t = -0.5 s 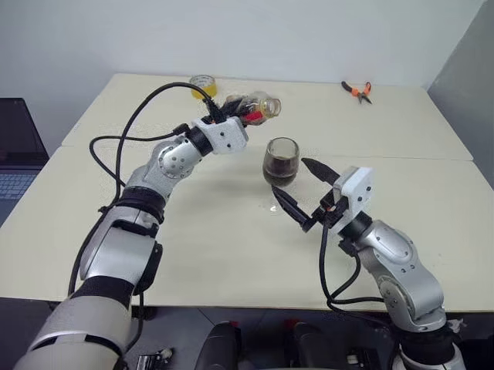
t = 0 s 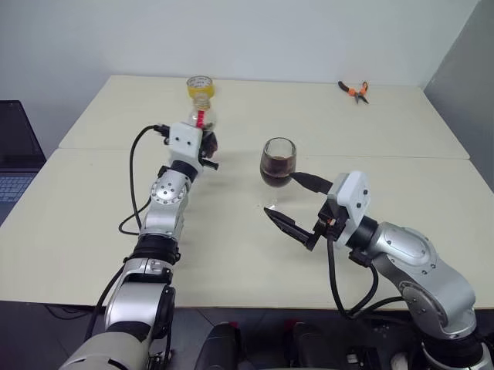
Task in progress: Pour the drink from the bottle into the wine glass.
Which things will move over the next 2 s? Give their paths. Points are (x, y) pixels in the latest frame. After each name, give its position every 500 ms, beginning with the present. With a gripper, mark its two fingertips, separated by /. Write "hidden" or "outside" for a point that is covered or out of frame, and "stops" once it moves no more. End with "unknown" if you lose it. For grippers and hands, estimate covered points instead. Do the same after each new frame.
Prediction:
clear plastic bottle with red label: (203, 127) (181, 153) (184, 155) stops
left gripper: (191, 129)/(214, 133) (168, 150)/(191, 152) (171, 151)/(196, 154) (170, 152)/(203, 156) (171, 176)/(206, 182)
right gripper: (263, 207)/(289, 174) (259, 202)/(285, 169) (260, 201)/(287, 168) (265, 202)/(291, 169) (296, 208)/(324, 187)

